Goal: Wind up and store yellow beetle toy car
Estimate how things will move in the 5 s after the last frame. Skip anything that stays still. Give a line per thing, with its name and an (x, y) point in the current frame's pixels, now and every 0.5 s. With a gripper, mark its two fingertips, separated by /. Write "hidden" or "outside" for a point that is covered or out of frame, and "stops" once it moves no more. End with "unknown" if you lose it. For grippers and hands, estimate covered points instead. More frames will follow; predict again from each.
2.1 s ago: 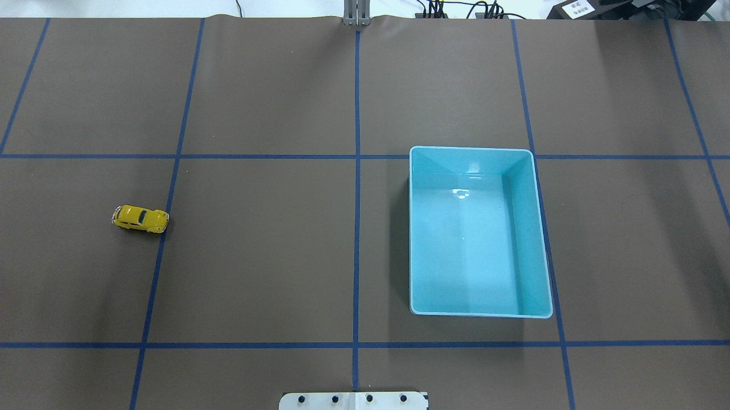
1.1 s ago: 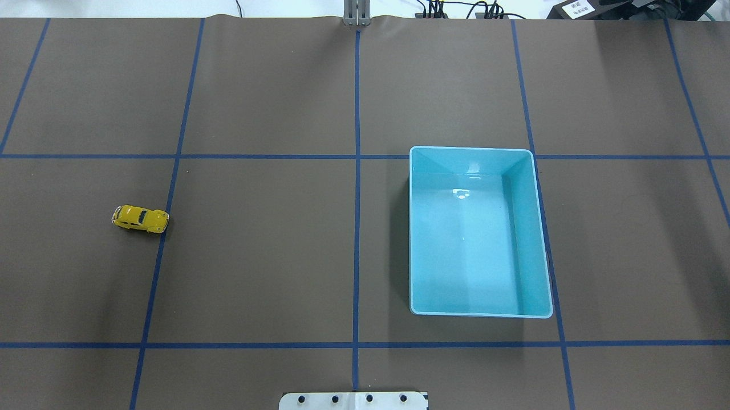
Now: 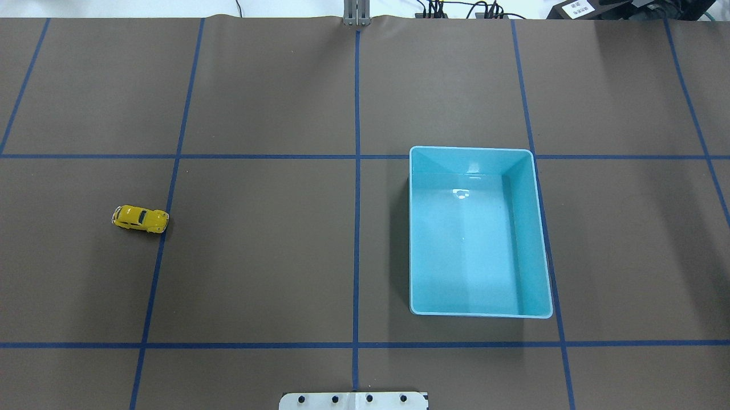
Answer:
robot's left gripper: outside (78, 149)/(103, 177) (170, 183)/(187, 219) (178, 197)/(180, 241) (156, 191)/(144, 235) (150, 204)/(135, 246) (157, 205)/(142, 245) (162, 206)/(147, 245) (164, 210)/(149, 247) (165, 213)/(151, 245) (164, 215)/(154, 241)

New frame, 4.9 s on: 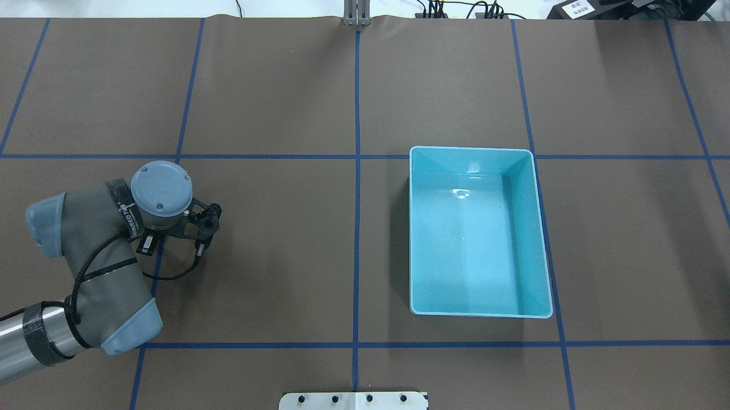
yellow beetle toy car: hidden hidden (144, 210) (149, 207) (166, 212) (172, 217) (174, 217) (173, 216) (171, 214) (166, 213) (158, 215)
robot's left gripper: (165, 214)/(153, 242) (165, 216)/(156, 237) (165, 203)/(157, 224) (176, 200)/(173, 222) (193, 207)/(188, 228) (194, 209)/(188, 230) (196, 207)/(190, 228) (195, 208)/(189, 229) (194, 204)/(188, 225) (188, 204)/(183, 225) (182, 207)/(176, 228)

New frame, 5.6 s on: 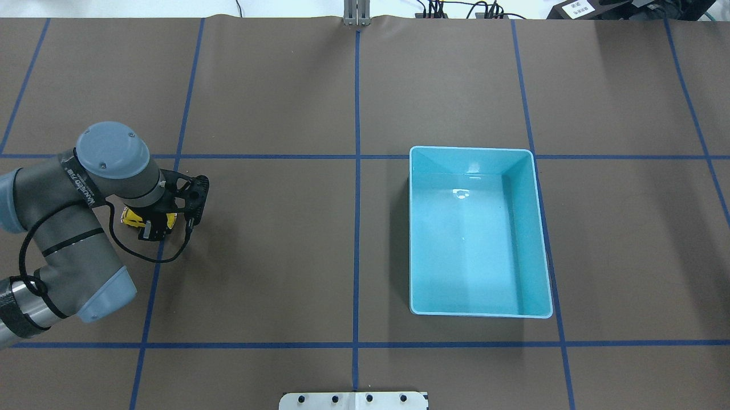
yellow beetle toy car: (148, 218) (140, 220) (133, 222) (124, 224) (115, 226) (108, 227) (101, 228) (94, 229) (90, 230) (108, 235) (184, 248)
robot's left gripper: (175, 211)/(169, 232) (167, 213)/(161, 233) (159, 214)/(153, 235) (151, 217)/(144, 238) (143, 218)/(136, 239) (136, 220)/(129, 241) (130, 219)/(123, 240) (123, 221)/(115, 242) (119, 220)/(111, 241) (120, 215)/(106, 246) (119, 210)/(103, 248)

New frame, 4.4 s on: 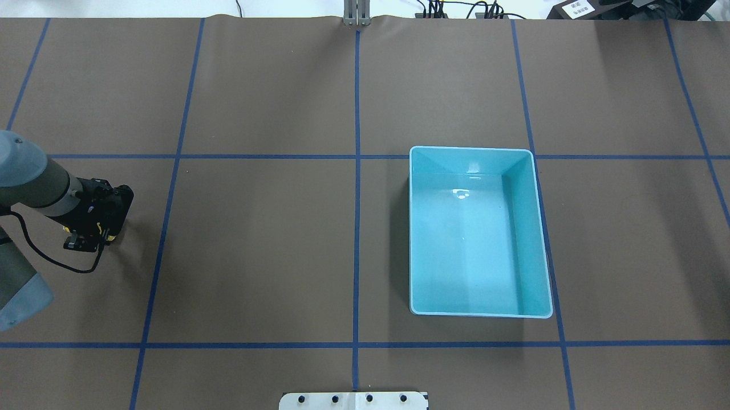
yellow beetle toy car: (89, 231) (165, 245) (240, 259) (319, 273) (379, 286) stops
robot's left gripper: (119, 219)/(109, 243) (119, 210)/(103, 249) (118, 209)/(102, 247) (109, 201)/(94, 240) (74, 176)/(70, 215) outside/(21, 164) outside outside outside stops
robot's right gripper: outside outside outside outside outside outside (711, 136)/outside (594, 145)/(646, 132) (500, 199)/(545, 167) (451, 230)/(476, 177) (405, 263)/(415, 207)

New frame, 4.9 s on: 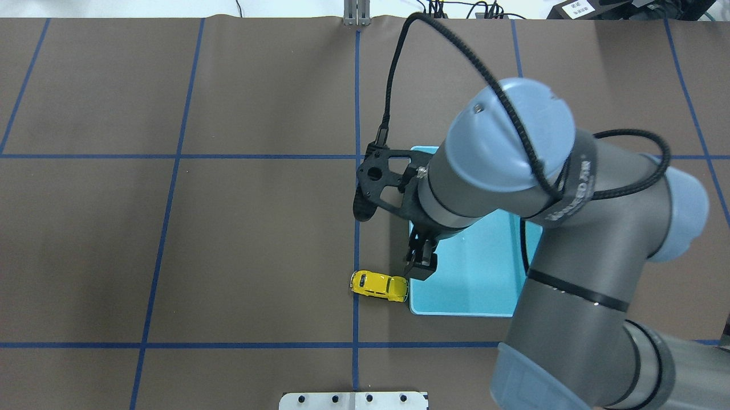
robot's right gripper: (411, 257)/(422, 201) (378, 301)/(383, 247) (387, 316)/(389, 266) (380, 312)/(383, 264) (372, 309)/(374, 263) (378, 303)/(380, 257) (380, 309)/(383, 264) (381, 311)/(384, 266) (381, 316)/(384, 271) (380, 309)/(381, 279) (364, 300)/(366, 277)

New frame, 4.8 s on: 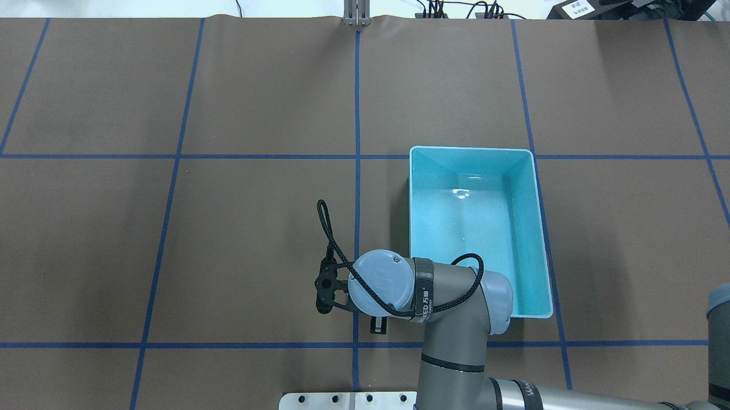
yellow beetle toy car: hidden (356, 281) (387, 234) (442, 202) (465, 223) (465, 235) (464, 239) stops
robot's right gripper: (374, 303)/(376, 281) (346, 282)/(350, 259) (383, 226)/(388, 201) (469, 207)/(468, 183) (463, 237)/(460, 215) (471, 246)/(468, 225) (470, 259)/(465, 227) (471, 256)/(466, 212) (488, 189)/(495, 142) (590, 104)/(626, 65) (704, 90)/outside

